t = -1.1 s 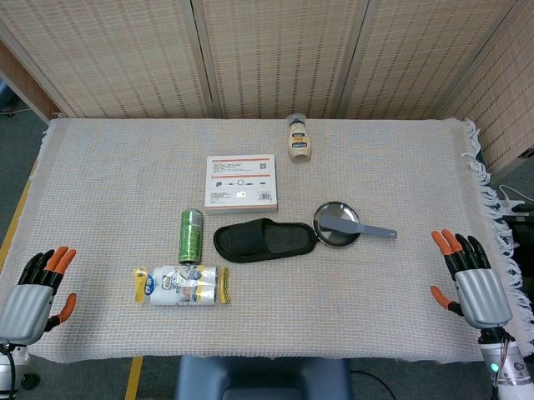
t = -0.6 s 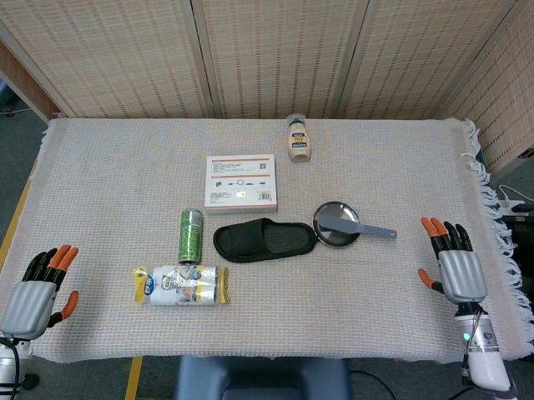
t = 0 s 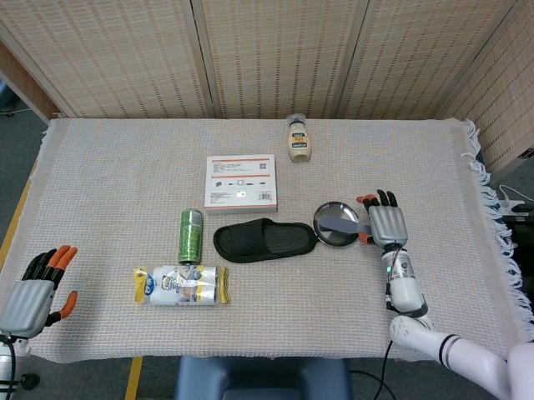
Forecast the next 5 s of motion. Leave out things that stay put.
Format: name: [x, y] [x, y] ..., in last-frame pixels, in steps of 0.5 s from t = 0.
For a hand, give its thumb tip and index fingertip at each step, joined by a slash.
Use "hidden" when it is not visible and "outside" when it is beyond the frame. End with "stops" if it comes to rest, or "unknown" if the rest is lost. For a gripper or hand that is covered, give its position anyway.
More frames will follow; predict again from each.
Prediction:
grey shoehorn: [354, 228] [350, 228] [349, 229] [350, 229] [353, 230] [354, 231] [354, 232] [355, 233] [342, 227] [315, 231] [311, 231]
right robot hand: [360, 234]/[358, 198] [346, 233]/[342, 202] [342, 237]/[337, 205] [346, 238]/[344, 207] [337, 239]/[335, 208] [337, 238]/[335, 212] [337, 238]/[336, 218] [336, 238]/[336, 219] [324, 234]/[322, 214] [300, 242]/[291, 223] [297, 243]/[287, 225]

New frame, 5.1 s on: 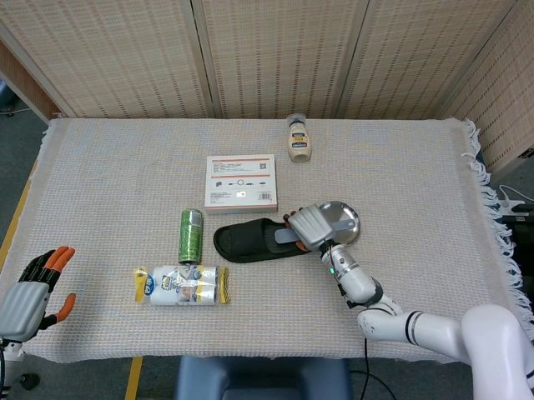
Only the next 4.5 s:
grey shoehorn: [312, 231] [301, 234] [302, 233] [302, 234] [304, 233] [304, 234] [315, 226] [350, 221] [358, 224] [359, 226]
right robot hand: [298, 242]/[288, 225] [287, 247]/[276, 227] [289, 247]/[277, 227] [288, 248]/[276, 227] [290, 246]/[279, 226] [289, 247]/[278, 227] [299, 239]/[289, 220] [330, 233]/[323, 212] [340, 235]/[332, 214] [345, 233]/[332, 199]

